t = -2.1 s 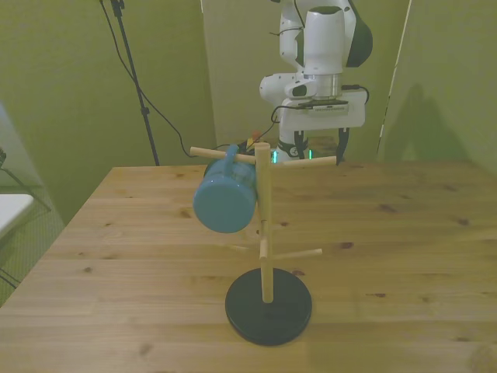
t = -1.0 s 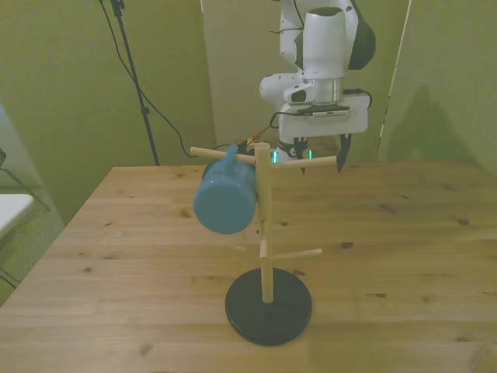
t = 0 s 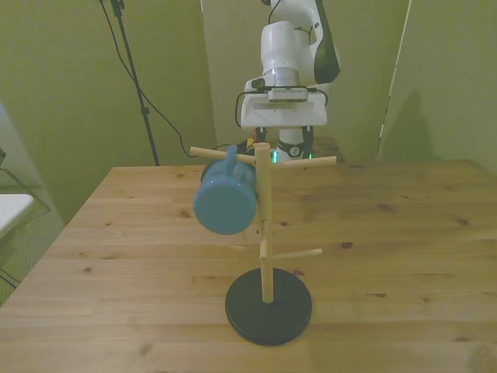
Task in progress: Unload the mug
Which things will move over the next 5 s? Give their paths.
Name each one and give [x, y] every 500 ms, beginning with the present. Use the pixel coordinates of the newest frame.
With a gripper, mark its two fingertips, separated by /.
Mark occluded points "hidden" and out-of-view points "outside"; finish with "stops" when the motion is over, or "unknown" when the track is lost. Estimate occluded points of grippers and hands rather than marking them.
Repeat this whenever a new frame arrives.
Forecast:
robot gripper: [265, 169]/[304, 168] [244, 161]/[284, 160] [230, 152]/[276, 151] [216, 151]/[265, 147] [195, 155]/[246, 149] [184, 162]/[237, 155] [185, 168]/[239, 161] [182, 179]/[240, 170] [175, 197]/[239, 187] [173, 213]/[237, 198] [179, 216]/[232, 201]

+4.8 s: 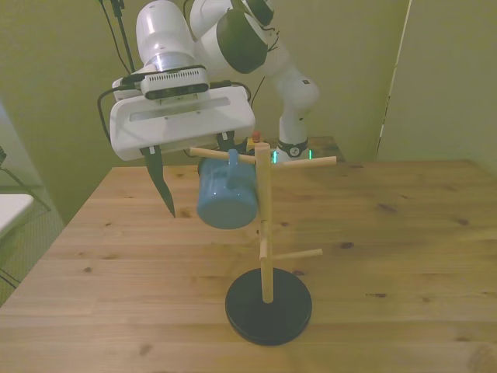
blue mug: [228, 190] [228, 189] [228, 187] [192, 176] [146, 162] [143, 159] [204, 173] [246, 194] [269, 204] [273, 205] [275, 207]
wooden mug tree: [265, 244] [267, 244] [269, 244] [262, 247] [253, 251] [247, 253] stops
robot gripper: [175, 218]/[237, 200] [186, 213]/[224, 202] [198, 209]/[211, 205] [164, 199]/[173, 196] [118, 188]/[128, 185] [116, 183]/[126, 180] [182, 186]/[190, 184] [226, 204]/[233, 202] [251, 212]/[257, 210] [256, 207]/[267, 204] [256, 198]/[274, 194]

